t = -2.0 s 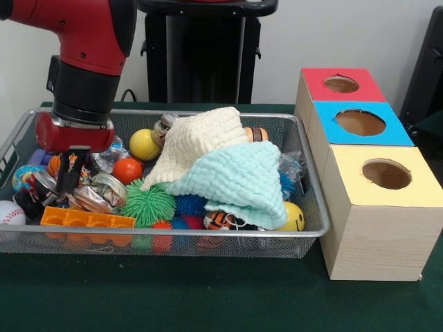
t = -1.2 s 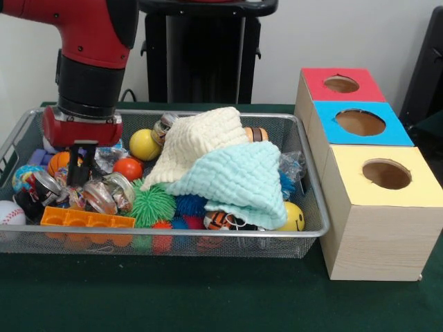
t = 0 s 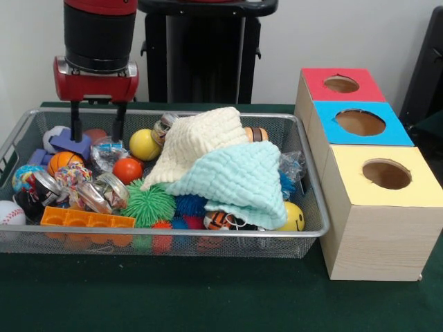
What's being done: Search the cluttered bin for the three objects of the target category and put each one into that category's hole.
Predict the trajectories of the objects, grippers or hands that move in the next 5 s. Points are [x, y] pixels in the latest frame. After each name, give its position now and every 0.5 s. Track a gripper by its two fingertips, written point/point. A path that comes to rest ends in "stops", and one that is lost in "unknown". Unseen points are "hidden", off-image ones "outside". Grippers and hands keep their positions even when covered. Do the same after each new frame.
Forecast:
colorful crumpled paper: [73, 181] [73, 181] [73, 181] [73, 181] [69, 183] [75, 180] [78, 179] [80, 177] [81, 146] [96, 98] [130, 75]
gripper: [107, 141]/[78, 142] [99, 146]/[70, 147] [92, 169]/[64, 170] [86, 179]/[58, 181] [73, 187]/[46, 189] [85, 195]/[59, 197] [86, 196]/[77, 197] [87, 191]/[87, 191] [89, 153]/[89, 153] [92, 95]/[92, 95] [134, 78]/[134, 78]

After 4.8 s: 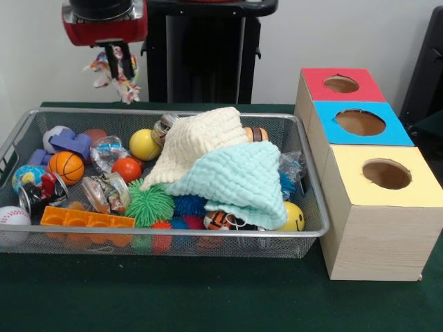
colorful crumpled paper: [116, 72] [165, 83] [232, 104] [297, 102] [345, 86] [373, 82] [380, 108] [378, 144] [376, 157] [392, 153] [395, 148]
gripper: [115, 80]/[115, 80] [169, 86]/[169, 86] [239, 100]/[239, 100] [312, 96]/[312, 96] [365, 73]/[365, 73] [393, 70]/[393, 70] [397, 96]/[397, 96] [394, 136]/[394, 136] [391, 146]/[391, 146] [405, 144]/[405, 144] [408, 140]/[408, 140]

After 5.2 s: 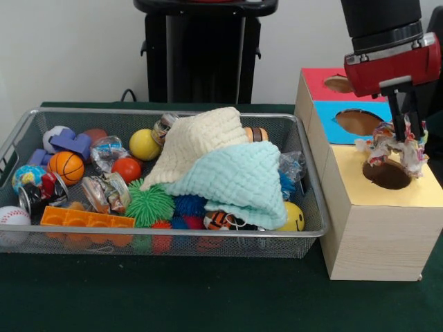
colorful crumpled paper: [395, 147] [386, 145] [385, 149] [399, 144] [405, 143] [400, 146] [392, 157] [411, 155] [434, 152] [432, 154] [418, 160]
gripper: [405, 140]/[405, 140] [390, 144]/[390, 144] [388, 148]/[388, 148] [410, 138]/[410, 138] [421, 133]/[421, 133] [411, 134]/[411, 134] [401, 144]/[401, 144] [424, 148]/[424, 148] outside outside [427, 154]/[427, 154]

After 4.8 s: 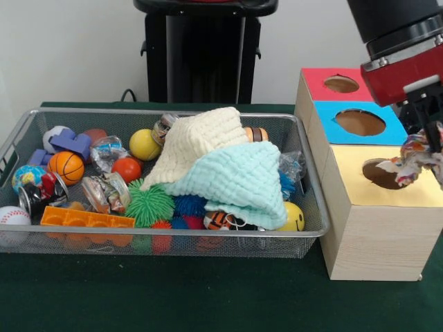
colorful crumpled paper: [421, 156] [413, 165] [422, 161] [411, 164] [391, 170] [392, 170] [396, 169] [396, 170] [393, 171] [401, 169] [402, 169]
gripper: [442, 149]/[442, 149] [429, 156]/[429, 156] outside [432, 156]/[432, 156] [380, 168]/[380, 168] [389, 168]/[389, 168] [404, 163]/[404, 163] [399, 164]/[399, 164] [379, 175]/[379, 175] [401, 169]/[372, 177] [402, 168]/[373, 177]

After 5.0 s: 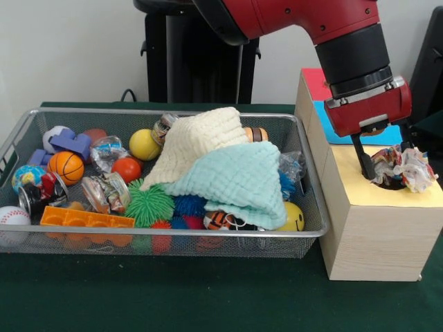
gripper: [402, 168]/[373, 177] [402, 167]/[373, 176] [401, 150]/[370, 159] [400, 134]/[368, 143] [395, 130]/[364, 138] [398, 106]/[367, 113] [415, 81]/[383, 87] [434, 68]/[396, 74] [422, 62]/[422, 62] [414, 66]/[414, 66] [408, 94]/[408, 94]

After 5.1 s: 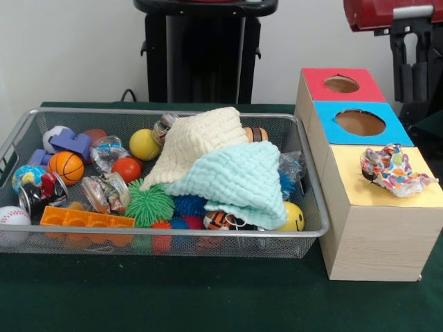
gripper: [407, 98]/[407, 98] [394, 119]/[394, 119] [384, 131]/[384, 131] [378, 135]/[378, 135] [374, 137]/[374, 137] [372, 139]/[372, 139] [387, 141]/[387, 141] [414, 137]/[414, 137] [413, 151]/[413, 151] [400, 168]/[400, 168] [389, 172]/[389, 172]

